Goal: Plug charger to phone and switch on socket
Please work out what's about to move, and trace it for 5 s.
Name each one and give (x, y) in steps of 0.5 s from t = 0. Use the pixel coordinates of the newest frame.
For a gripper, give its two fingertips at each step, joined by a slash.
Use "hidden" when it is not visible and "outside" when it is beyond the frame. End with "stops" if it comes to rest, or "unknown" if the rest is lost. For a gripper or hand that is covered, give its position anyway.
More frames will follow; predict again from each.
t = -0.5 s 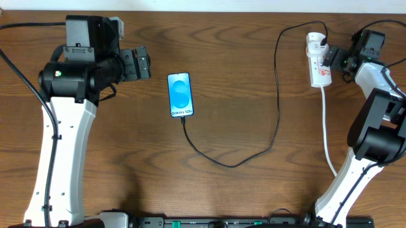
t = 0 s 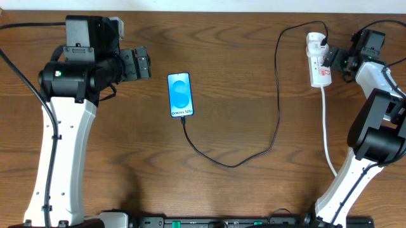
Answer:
robot's right gripper: (329, 57)/(355, 66) (333, 61)/(359, 71) (332, 58)/(358, 67) (342, 43)/(372, 53) (344, 46)/(378, 56) (342, 90)/(382, 100) (331, 142)/(373, 152) (330, 142)/(375, 146) (317, 111)/(365, 100) (299, 124)/(340, 115) (286, 131)/(322, 123)

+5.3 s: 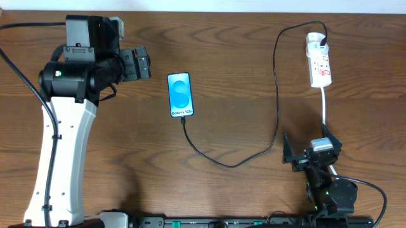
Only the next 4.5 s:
robot's left gripper: (114, 61)/(149, 58) (114, 61)/(149, 58) (114, 62)/(149, 59) (100, 57)/(140, 59) (103, 103)/(142, 112) (105, 126)/(141, 131) (101, 128)/(136, 131) stops

